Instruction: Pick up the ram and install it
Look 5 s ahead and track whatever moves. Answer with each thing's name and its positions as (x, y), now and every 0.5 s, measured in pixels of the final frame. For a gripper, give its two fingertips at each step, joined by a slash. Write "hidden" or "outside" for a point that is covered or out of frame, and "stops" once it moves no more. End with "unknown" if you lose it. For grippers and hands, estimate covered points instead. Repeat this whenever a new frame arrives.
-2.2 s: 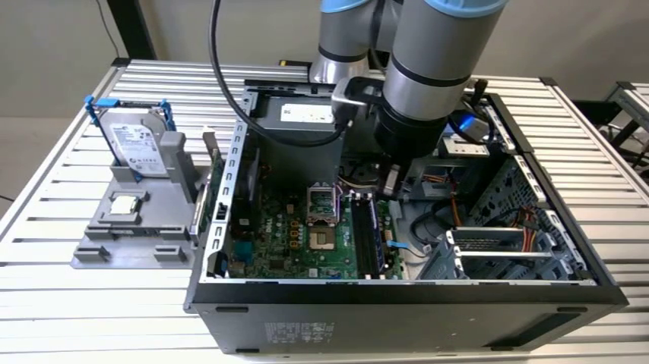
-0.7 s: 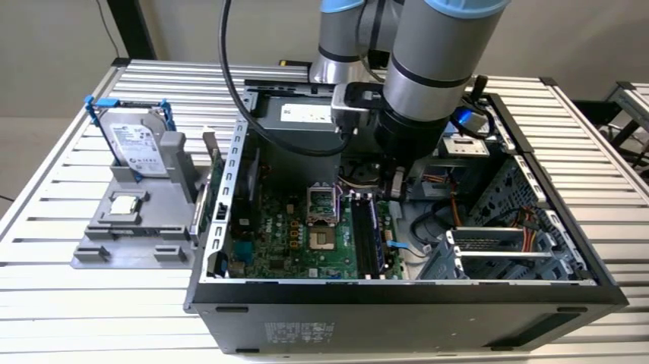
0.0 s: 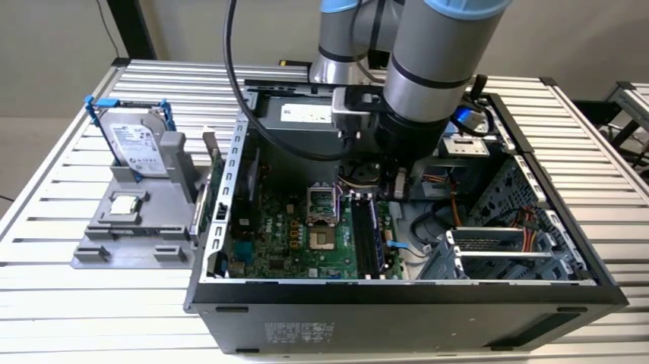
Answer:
gripper: (383, 198)/(383, 198) (382, 198)/(382, 198) (383, 203)/(383, 203) (383, 208)/(383, 208) (381, 212)/(381, 212) (380, 215)/(380, 215) (379, 219)/(379, 219) (378, 222)/(378, 222) (377, 226)/(377, 226) (379, 219)/(379, 219) (383, 210)/(383, 210)

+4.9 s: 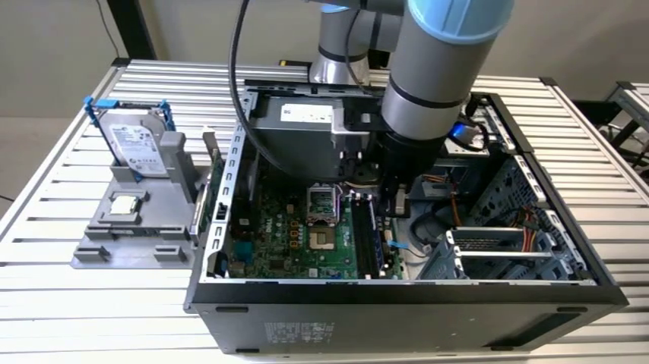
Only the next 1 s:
gripper: (382, 212)/(382, 212) (385, 203)/(385, 203) (389, 193)/(389, 193)

